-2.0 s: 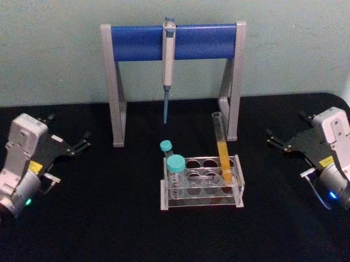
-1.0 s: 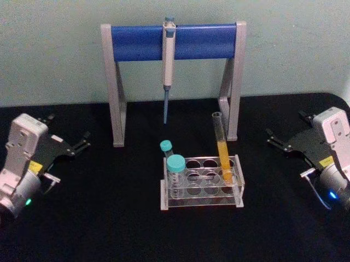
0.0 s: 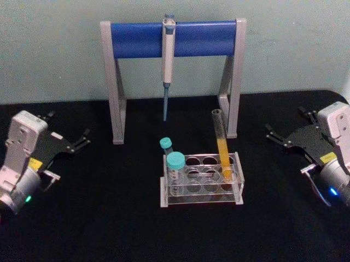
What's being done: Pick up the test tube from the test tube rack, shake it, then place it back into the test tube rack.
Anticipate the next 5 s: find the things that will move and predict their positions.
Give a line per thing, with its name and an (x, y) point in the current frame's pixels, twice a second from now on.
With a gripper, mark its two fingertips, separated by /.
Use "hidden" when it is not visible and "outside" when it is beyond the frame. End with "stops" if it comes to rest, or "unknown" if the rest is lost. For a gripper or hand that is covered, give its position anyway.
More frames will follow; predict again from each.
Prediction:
robot's right gripper: (262, 129)/(293, 111) (258, 130)/(288, 113) (253, 142)/(282, 124) (245, 156)/(272, 135) (221, 164)/(246, 140) (212, 159)/(236, 137) (205, 156)/(228, 135) (201, 154)/(224, 134) (198, 154)/(221, 134) (199, 153)/(221, 134) (204, 149)/(216, 138)

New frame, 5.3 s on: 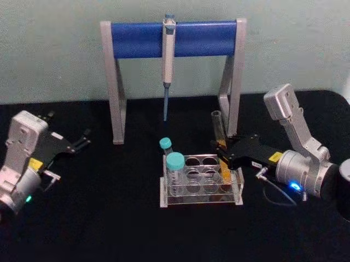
glass test tube with orange liquid: (221, 147) (222, 147) (224, 146) (226, 142) (228, 132) (228, 125) (227, 124) (225, 126) (217, 119) (213, 109) (226, 102)
robot's right gripper: (208, 146)/(214, 141) (208, 146)/(214, 141) (211, 146)/(217, 141) (213, 142)/(218, 137) (215, 132)/(221, 127) (216, 121)/(222, 116) (211, 120)/(217, 115) (212, 120)/(217, 115) (199, 122)/(205, 116) (196, 104)/(202, 99) (213, 100)/(219, 95)

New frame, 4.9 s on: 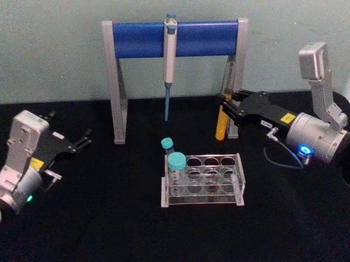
glass test tube with orange liquid: (225, 100) (230, 110) (210, 120) (206, 112) (208, 110) (206, 118) (203, 126) (208, 111) (214, 114) (220, 122) (218, 122)
robot's right gripper: (210, 98)/(216, 94) (215, 109)/(221, 103) (192, 125)/(198, 119) (185, 112)/(190, 106) (206, 103)/(212, 97) (209, 122)/(214, 116) (189, 125)/(194, 118) (190, 108)/(195, 102) (208, 106)/(213, 101) (206, 119)/(211, 113) (205, 121)/(210, 115)

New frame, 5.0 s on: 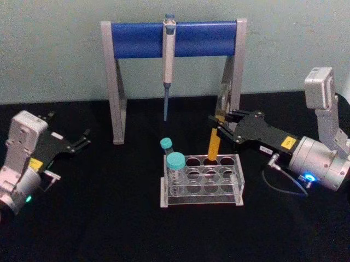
glass test tube with orange liquid: (218, 122) (218, 122) (218, 123) (218, 124) (218, 128) (218, 129) (217, 131) (216, 133) (214, 137) (213, 141) (213, 144)
robot's right gripper: (205, 121)/(210, 115) (204, 121)/(209, 115) (204, 121)/(209, 115) (203, 123)/(208, 117) (205, 127)/(210, 121) (205, 128)/(210, 122) (205, 128)/(209, 122) (202, 130)/(207, 124) (200, 134)/(205, 128) (199, 139)/(203, 133) (199, 144)/(203, 137)

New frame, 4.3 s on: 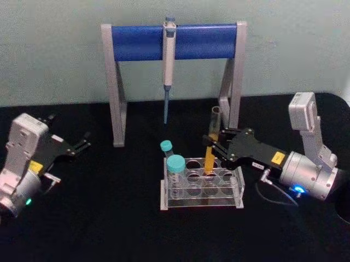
glass test tube with orange liquid: (213, 140) (213, 143) (213, 146) (213, 149) (213, 151) (213, 152) (211, 150) (207, 147) stops
robot's right gripper: (199, 137)/(204, 131) (199, 142)/(204, 136) (200, 146)/(204, 140) (200, 149)/(204, 143) (200, 151)/(204, 145) (200, 152)/(204, 146) (200, 152)/(205, 145) (195, 158)/(208, 140) (193, 161)/(211, 137) (195, 156)/(214, 132) (211, 143)/(234, 122)

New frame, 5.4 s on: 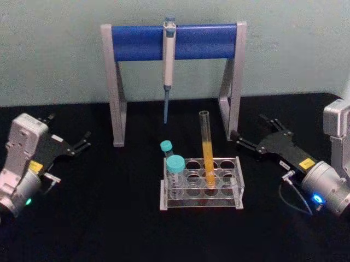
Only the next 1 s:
robot's right gripper: (227, 133)/(253, 117) (236, 132)/(264, 120) (242, 132)/(272, 120)

